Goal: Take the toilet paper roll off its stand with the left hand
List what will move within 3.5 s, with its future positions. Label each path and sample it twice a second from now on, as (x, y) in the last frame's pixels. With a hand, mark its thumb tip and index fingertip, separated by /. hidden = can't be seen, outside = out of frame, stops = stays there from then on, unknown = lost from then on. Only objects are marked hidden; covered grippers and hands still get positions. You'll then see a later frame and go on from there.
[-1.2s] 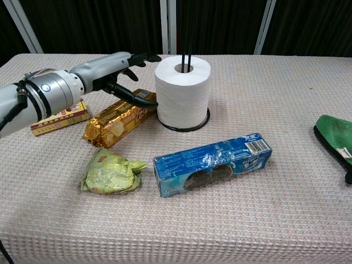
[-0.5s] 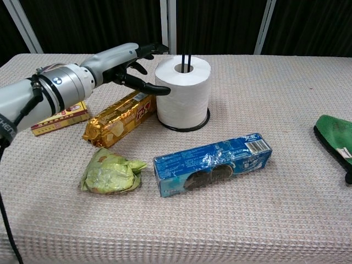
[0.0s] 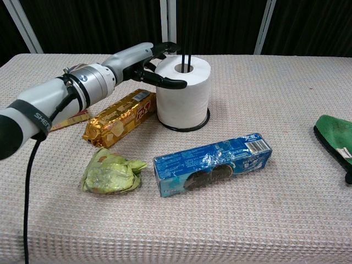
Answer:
white toilet paper roll: (183, 92) (186, 91) (188, 79) (188, 46) hidden hidden (33, 41) (54, 67)
left robot hand: (186, 84)/(179, 48) (182, 104)/(183, 53) (185, 85)/(184, 42) (185, 51)/(180, 9) outside outside (32, 52)/(18, 7) (55, 75)/(36, 30)

